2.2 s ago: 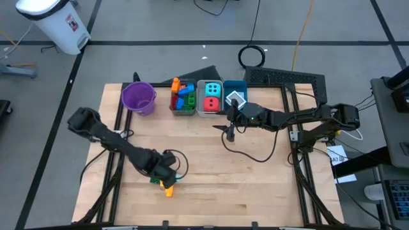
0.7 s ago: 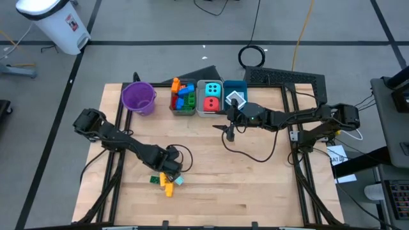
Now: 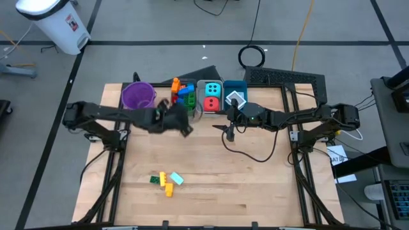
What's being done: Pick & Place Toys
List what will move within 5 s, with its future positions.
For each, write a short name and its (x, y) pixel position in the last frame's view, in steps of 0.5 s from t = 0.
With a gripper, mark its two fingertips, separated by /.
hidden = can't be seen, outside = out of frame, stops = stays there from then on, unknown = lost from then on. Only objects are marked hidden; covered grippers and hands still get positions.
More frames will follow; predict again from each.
light teal block: (177, 178) (177, 178) (177, 178) (177, 178) (177, 178) hidden hidden hidden hidden hidden (187, 98)
robot's left gripper: (184, 111)/(187, 114) (182, 85)/(185, 87) (181, 82)/(186, 85) (183, 90)/(190, 94) (195, 137)/(197, 146) (185, 174)/(182, 184) (182, 178)/(180, 186) (179, 173)/(178, 178) (184, 165)/(183, 170) (193, 132)/(194, 137) (186, 95)/(189, 98)

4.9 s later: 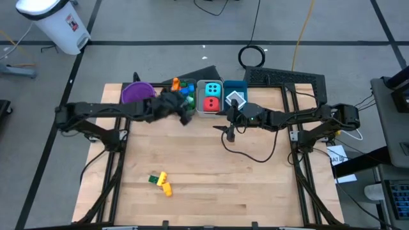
light teal block: (189, 99) (181, 93) (187, 98) stops
long yellow block: (162, 179) (162, 179) (162, 179) (162, 179) (162, 179) (162, 179) (165, 177) (180, 165) (183, 163) stops
robot's left gripper: (188, 99)/(191, 103) (181, 93)/(186, 96) (178, 90)/(186, 95) (180, 103)/(189, 110) (177, 151)/(180, 162) (152, 173)/(153, 186) (154, 175)/(154, 186) (169, 164)/(170, 170) (184, 129)/(187, 134) (176, 99)/(180, 101) (175, 95)/(184, 100)

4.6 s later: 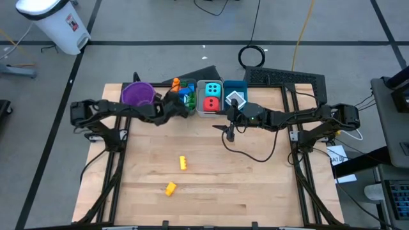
long yellow block: (183, 163) (183, 163) (183, 163) (183, 163) (185, 162) (187, 162) (189, 151) (185, 119) (182, 93) (185, 91) (186, 95)
robot's left gripper: (175, 97)/(181, 100) (176, 95)/(186, 101) (192, 116)/(198, 123) (186, 154)/(191, 161) (181, 162)/(187, 168) (182, 161)/(187, 169) (188, 155)/(189, 158) (183, 112)/(187, 114) (182, 95)/(185, 96) (183, 91)/(188, 93) (187, 97)/(194, 104)

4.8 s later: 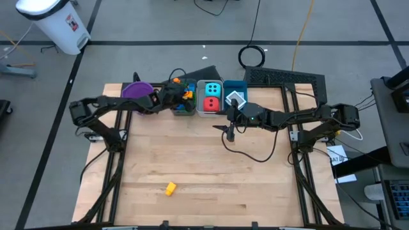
stepped yellow block: (171, 188) (171, 188) (171, 188) (165, 181) (160, 174) (155, 167) hidden hidden hidden (165, 140) (178, 113)
robot's left gripper: (187, 93)/(195, 98) (187, 129)/(189, 139) (175, 182)/(171, 194) (178, 179)/(178, 189) (181, 162)/(183, 169) (167, 166)/(168, 170) (150, 163)/(156, 166) (147, 163)/(157, 166) (150, 162)/(156, 164) (158, 148)/(162, 150) (176, 109)/(180, 112)

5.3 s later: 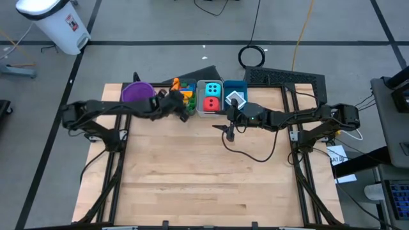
robot's left gripper: (181, 100)/(185, 104) (183, 100)/(187, 104) (185, 97)/(188, 102) (184, 98)/(188, 103) (183, 98)/(190, 108) (155, 97)/(161, 109) (141, 104)/(144, 113) (158, 115)/(161, 126) (156, 115)/(160, 127) (158, 117)/(162, 129) (158, 117)/(162, 129)
robot's right gripper: (213, 124)/(214, 114) (213, 124)/(214, 114) (213, 124)/(214, 114) (213, 124)/(214, 114) (213, 124)/(214, 114) (213, 125)/(214, 114) (213, 124)/(214, 114) (218, 123)/(220, 112) (248, 119)/(250, 107) (261, 125)/(261, 113) (256, 127)/(256, 116)

